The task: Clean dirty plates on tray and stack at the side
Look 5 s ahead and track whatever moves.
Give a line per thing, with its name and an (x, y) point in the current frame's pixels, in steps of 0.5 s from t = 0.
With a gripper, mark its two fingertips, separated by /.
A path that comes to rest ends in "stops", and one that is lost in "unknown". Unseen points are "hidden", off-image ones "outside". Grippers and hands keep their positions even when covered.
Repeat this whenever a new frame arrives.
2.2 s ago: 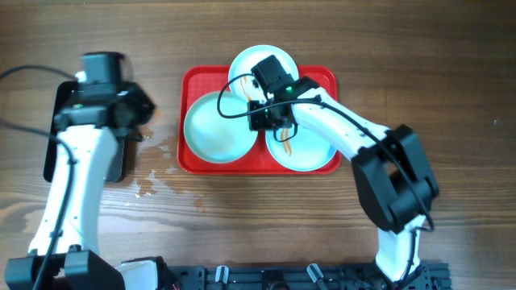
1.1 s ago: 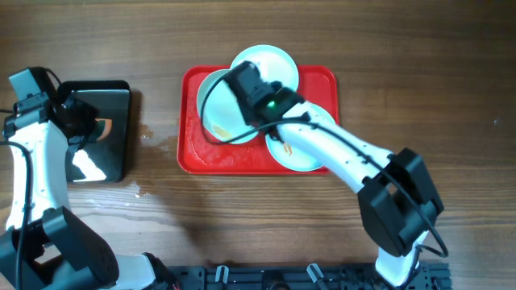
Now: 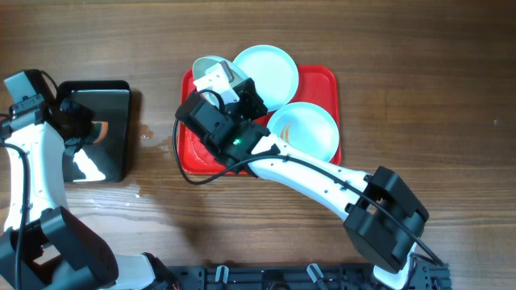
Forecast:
light blue plate: (220, 89) (214, 92) (207, 96) (208, 101) (212, 104) (219, 110) (290, 64) (385, 57) (400, 84) (399, 91) (400, 91)
robot's right gripper: (250, 80)/(251, 80) (250, 80)/(250, 80) (242, 89)/(242, 89) (238, 105)/(238, 105) (246, 99)/(247, 98) (259, 105)/(259, 105) (309, 76)/(309, 76) (429, 81)/(429, 81) (423, 93)/(433, 108) (365, 80)/(385, 99) (306, 114)/(330, 114)

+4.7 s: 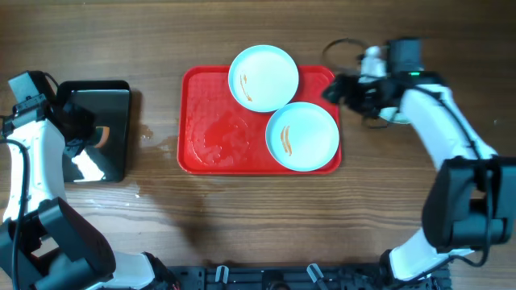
light blue plate: (302, 136) (302, 136) (302, 136) (299, 136) (270, 137) (249, 137) (239, 137) stops
light blue plate: (264, 78) (264, 78) (264, 78) (263, 77) (255, 72) (251, 69) stops
orange and green sponge: (98, 136) (99, 137) (100, 137) (101, 135) (112, 123) (136, 115) (181, 112) (190, 112) stops
robot's left gripper: (86, 130)/(86, 130) (87, 130)/(87, 130) (88, 130)/(88, 130) (88, 130)/(88, 130) (91, 128)/(91, 128) (137, 111)/(137, 111) (186, 111)/(186, 111) stops
robot's right gripper: (321, 97)/(347, 105) (315, 114)/(336, 114) (314, 111)/(334, 106) (313, 119)/(328, 114) (302, 129)/(313, 125) (265, 139)/(276, 135) (261, 134)/(278, 130) (260, 85)/(272, 83) (272, 65)/(272, 65) (270, 75)/(270, 75) (277, 72)/(278, 72)

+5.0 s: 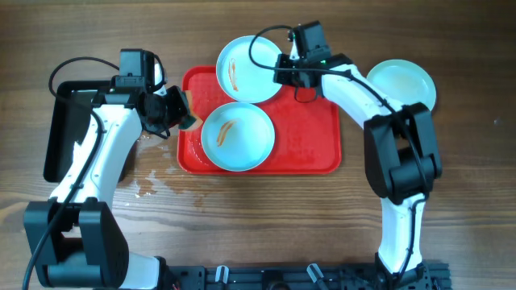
light blue plate: (238, 136) (238, 136) (238, 136) (235, 136) (229, 136) (224, 136) (221, 136) (220, 136) (219, 135) (216, 136) (214, 135)
light blue plate: (251, 69) (272, 77) (293, 84) (302, 87) stops
robot's right gripper: (277, 72)/(278, 72) (284, 80)/(284, 80) (307, 109)/(308, 109) (315, 108)/(315, 108) (286, 126)/(286, 126) (265, 145)/(265, 145) (258, 132)/(265, 133) (247, 149)/(264, 150) (240, 152)/(253, 154) (249, 151)/(253, 152) (247, 127)/(247, 127)

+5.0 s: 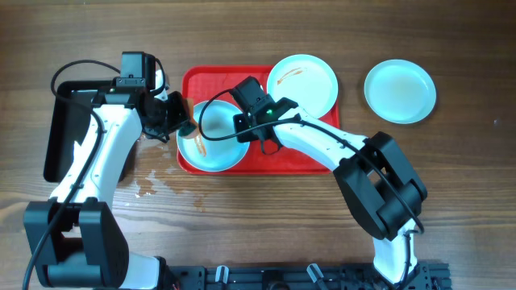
light blue plate: (214, 135) (221, 130) (222, 130) (222, 130) (226, 131) stops
orange and green sponge: (187, 120) (206, 124) (227, 128) (222, 130) (222, 134) (211, 135) (209, 128) (216, 122) (216, 123) (211, 131) (207, 142)
robot's left gripper: (185, 119)/(185, 119) (203, 119)/(203, 119) (223, 125)/(223, 125) (222, 126)/(222, 126) (220, 129)/(220, 129) (205, 133)/(205, 133) (195, 128)/(195, 128) (225, 112)/(225, 112) (226, 116)/(227, 116) (195, 130)/(195, 130) (203, 141)/(203, 141)
robot's right gripper: (247, 128)/(247, 128) (253, 121)/(253, 121) (255, 123)/(255, 123) (255, 125)/(255, 125) (260, 128)/(260, 128) stops

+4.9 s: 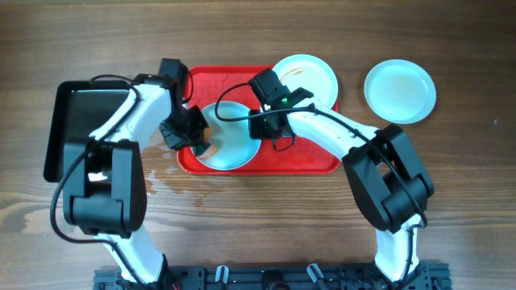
light blue plate: (226, 135) (227, 132) (227, 132) (227, 129) (231, 124) (242, 92) (243, 73) stops
orange and green sponge: (203, 143) (232, 133) (205, 143) (209, 121) hidden hidden (168, 118) stops
robot's left gripper: (199, 141)/(199, 141) (229, 129)/(229, 129) (196, 141)/(196, 141) (193, 116)/(193, 116) (168, 90)/(168, 90) (159, 108)/(159, 108) (165, 112)/(165, 112) stops
robot's right gripper: (260, 132)/(260, 132) (261, 131)/(262, 131) (262, 131)/(263, 131) (262, 131)/(262, 131) (265, 121)/(265, 121) (278, 72)/(278, 72) (252, 55)/(253, 55) (260, 54)/(260, 53) stops

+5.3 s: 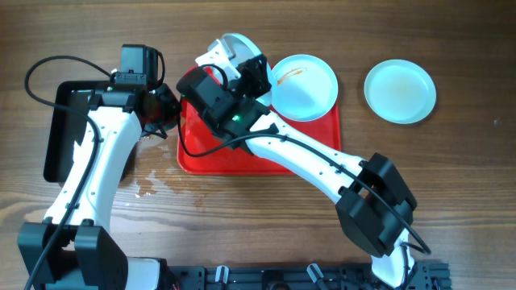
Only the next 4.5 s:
light blue plate: (245, 71) (255, 81) (279, 63) (340, 52) (399, 70) (407, 80) (402, 88) stops
robot's right gripper: (263, 57)/(263, 57) (298, 55)/(298, 55) (286, 77)/(286, 77) (417, 44)/(418, 45) (440, 89)/(440, 89) (427, 82)/(451, 104) (365, 69)/(386, 84) (316, 93)/(323, 97) (298, 116)/(318, 134) (312, 118)/(319, 128)

